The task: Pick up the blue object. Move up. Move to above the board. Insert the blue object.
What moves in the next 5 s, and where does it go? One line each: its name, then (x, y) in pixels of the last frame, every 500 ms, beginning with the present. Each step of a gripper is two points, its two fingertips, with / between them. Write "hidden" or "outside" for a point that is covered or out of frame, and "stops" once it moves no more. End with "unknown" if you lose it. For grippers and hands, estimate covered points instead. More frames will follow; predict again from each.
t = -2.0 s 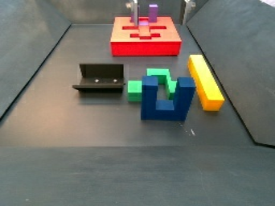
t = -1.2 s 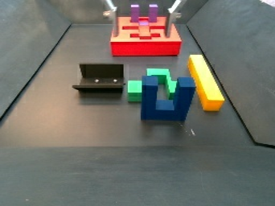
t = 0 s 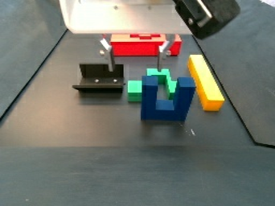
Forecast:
blue U-shaped block: (167, 99) (167, 99) (167, 99) (167, 99) (166, 98) (166, 96) (168, 97) (171, 97) (180, 58) (194, 10) hidden
gripper: (113, 67)/(156, 69) (122, 76)/(164, 77) (125, 85)/(166, 85) (127, 93)/(166, 94) (138, 95)/(155, 96) (138, 94)/(156, 94) (140, 95)/(157, 95) (142, 94)/(160, 94) (143, 70)/(163, 70) outside outside

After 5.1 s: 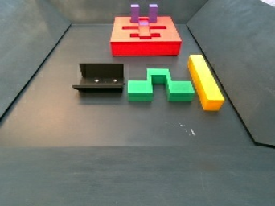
blue U-shaped block: hidden hidden hidden hidden hidden hidden hidden (142, 1) (141, 7) (139, 12) (141, 17)
gripper: outside outside outside outside outside outside outside outside (122, 4)/(134, 4) (118, 9)/(130, 10) (124, 13)/(135, 13)

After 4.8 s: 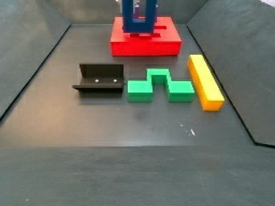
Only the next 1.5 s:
blue U-shaped block: (139, 15) (145, 19) (146, 22) (146, 25)
gripper: (121, 11)/(133, 12) (127, 15)/(138, 15) (129, 17)/(140, 17) (129, 21)/(140, 20)

